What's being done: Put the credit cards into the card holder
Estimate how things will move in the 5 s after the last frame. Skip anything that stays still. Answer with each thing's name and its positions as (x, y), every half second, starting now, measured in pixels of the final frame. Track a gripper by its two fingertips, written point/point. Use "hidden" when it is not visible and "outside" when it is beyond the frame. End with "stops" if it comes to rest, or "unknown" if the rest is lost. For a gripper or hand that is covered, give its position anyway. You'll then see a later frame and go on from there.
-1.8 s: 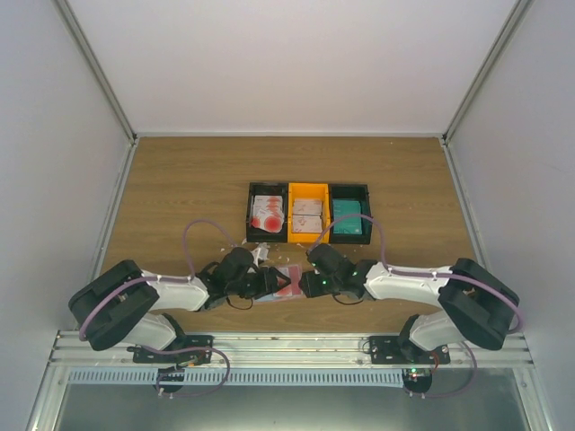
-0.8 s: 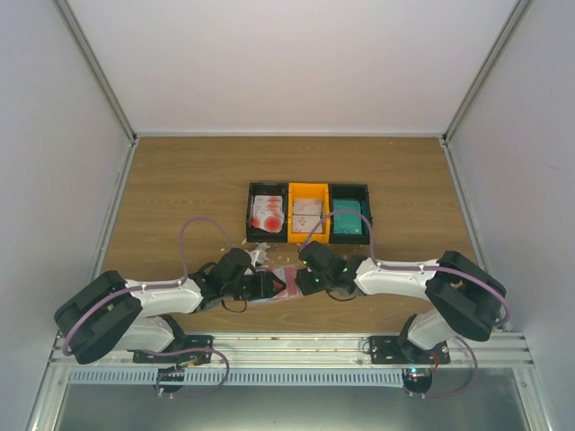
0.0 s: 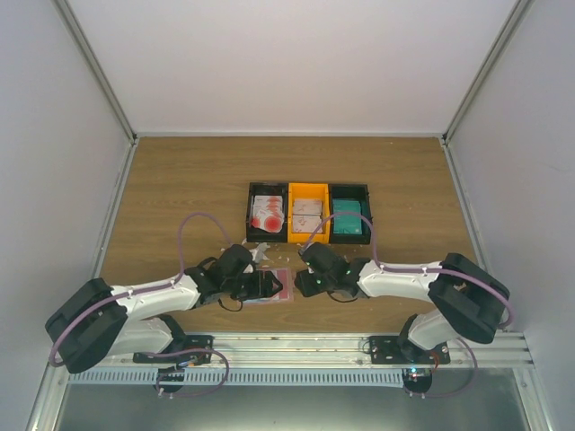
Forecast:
robot's left gripper: (262, 290)/(282, 287) (253, 291)/(281, 290) (249, 289)/(270, 288) (243, 289)/(255, 287) (252, 288)/(259, 287) (260, 289)/(267, 289) (254, 277)/(270, 276) (230, 253)/(258, 249) (224, 248)/(254, 243) (223, 245)/(246, 238) (234, 246)/(251, 240)
robot's right gripper: (295, 283)/(306, 280) (296, 286)/(309, 282) (296, 285)/(308, 282) (289, 292)/(300, 287) (281, 291)/(290, 287) (280, 291)/(289, 287) (287, 278)/(301, 272) (310, 240)/(332, 234) (342, 203)/(369, 200) (338, 210)/(351, 209) (338, 214)/(351, 212)

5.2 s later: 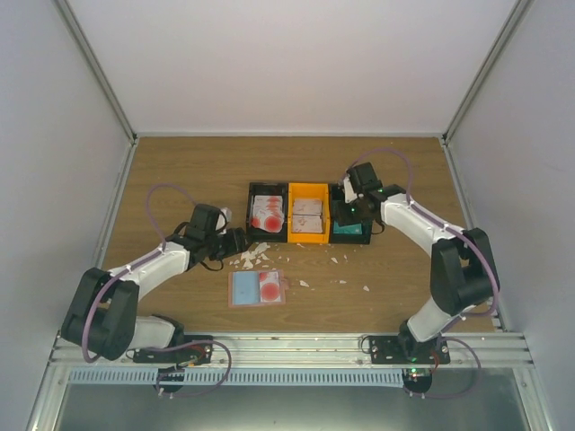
black and orange three-bin card tray: (309, 213) (299, 213) stops
white floral card: (307, 207) (298, 207) stops
robot's left gripper: (235, 246)/(251, 241) (234, 238)/(248, 232) (232, 233)/(247, 227) (234, 230)/(249, 224) stops
robot's right gripper: (334, 218)/(347, 215) (318, 218)/(331, 214) (292, 200)/(303, 191) (288, 217)/(296, 206) (288, 225)/(295, 213) (289, 225)/(295, 215) (289, 224)/(294, 217) (288, 226)/(292, 219) (288, 230)/(292, 223) (288, 233)/(292, 227) (287, 232)/(290, 228)

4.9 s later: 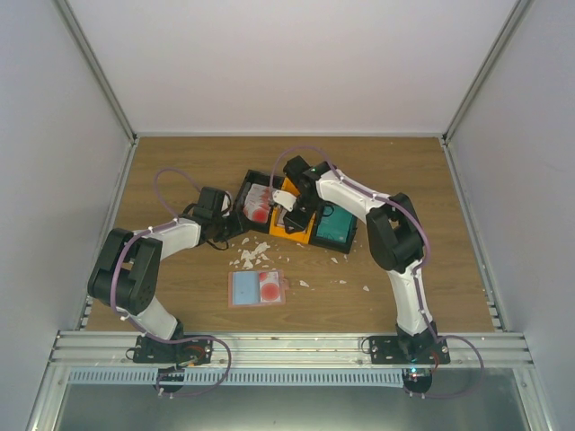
white floral card: (295, 207) (294, 205) (295, 202) (301, 192) (295, 193) (295, 194) (299, 192) (301, 193) stops
robot's left gripper: (237, 229)/(251, 223) (237, 227)/(251, 221) (237, 229)/(252, 221) (249, 222)/(266, 215) (278, 210)/(290, 203) (290, 204)/(294, 201) (293, 202)/(293, 202) (291, 203)/(296, 200) (296, 199)/(300, 197) stops
robot's right gripper: (287, 232)/(290, 228) (288, 217)/(288, 216) (297, 202)/(298, 201) (304, 188)/(305, 188) (297, 189)/(298, 189) (299, 191)/(300, 192) (301, 187)/(302, 188) (305, 188)/(305, 188) (302, 189)/(302, 190) (306, 186)/(309, 189) (311, 185)/(313, 185)

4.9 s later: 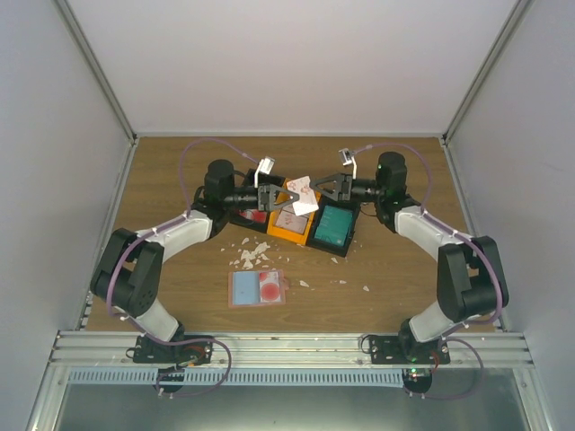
white floral card: (302, 196) (302, 200) (301, 202) (300, 204) (300, 202) (298, 197) (297, 193) (290, 191) (278, 187) (263, 188) (253, 192)
white floral card: hidden hidden hidden hidden hidden hidden hidden (305, 186) (311, 182) (300, 196) (293, 209)
robot's left gripper: (298, 198)/(299, 198) (298, 202)/(298, 203) (297, 205)/(297, 206) (296, 207)/(296, 207) (294, 207)/(294, 207) (295, 198)/(295, 198) (292, 194)/(292, 193) (290, 191)/(291, 191) (278, 191)/(278, 191) (257, 184)/(257, 184) (250, 193)/(251, 193)
robot's right gripper: (311, 185)/(313, 185) (311, 188)/(312, 188) (310, 192)/(310, 191) (310, 193)/(310, 193) (307, 195)/(307, 194) (300, 194)/(300, 194) (300, 190)/(300, 190) (302, 186)/(302, 186) (313, 180)/(313, 181) (289, 194)/(290, 194) (293, 212)/(294, 212)

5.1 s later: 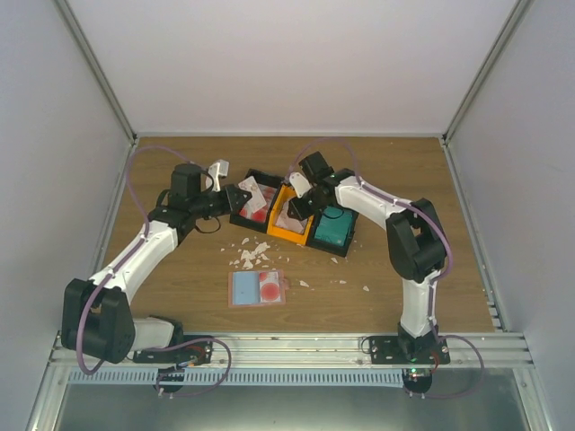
pink card holder with blue pockets: (257, 288) (257, 288) (257, 288) (257, 288) (257, 288) (257, 288) (257, 288) (259, 289) (267, 290) (271, 291) (273, 292)
card with red circles: (270, 286) (270, 286) (270, 286) (270, 286) (270, 286) (270, 286) (270, 286) (272, 286) (279, 286) (283, 287) (286, 290)
white floral card: (252, 194) (257, 199) (272, 211) (273, 217) (273, 219) (281, 234) (286, 259) (271, 272) (268, 278) (274, 282) (277, 288)
robot's left gripper: (250, 195)/(250, 195) (254, 201)/(255, 201) (268, 212)/(268, 212) (269, 219)/(269, 219) (268, 219)/(269, 222) (233, 240)/(258, 232) (216, 276)/(240, 265) (223, 278)/(241, 269) (233, 292)/(243, 287) (241, 296)/(249, 293) (245, 294)/(251, 291)
robot's right gripper: (289, 215)/(294, 212) (288, 200)/(303, 193) (282, 215)/(288, 208) (282, 218)/(283, 216) (280, 219)/(280, 218) (295, 237)/(295, 237) (291, 259)/(292, 259) (273, 274)/(273, 274) (269, 281)/(270, 281) (284, 278)/(285, 278) (281, 288)/(281, 288)

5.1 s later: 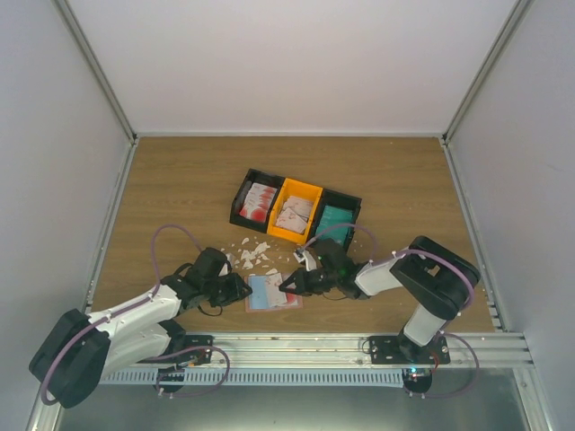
white floral card: (276, 290) (272, 291) (267, 292) stops
robot's left gripper: (245, 293)/(252, 291) (246, 294)/(251, 292) (247, 294)/(250, 293) (248, 294)/(250, 294) (249, 294)/(250, 294) (249, 295)/(250, 295) (244, 290)/(253, 287) (253, 292)/(261, 289) (254, 294)/(262, 291) stops
robot's right gripper: (280, 288)/(281, 288) (276, 290)/(277, 290) (272, 291)/(272, 291) (269, 291)/(270, 291) (269, 291)/(271, 291) (270, 281)/(280, 283) (269, 282)/(273, 281) (274, 288)/(276, 287) stops

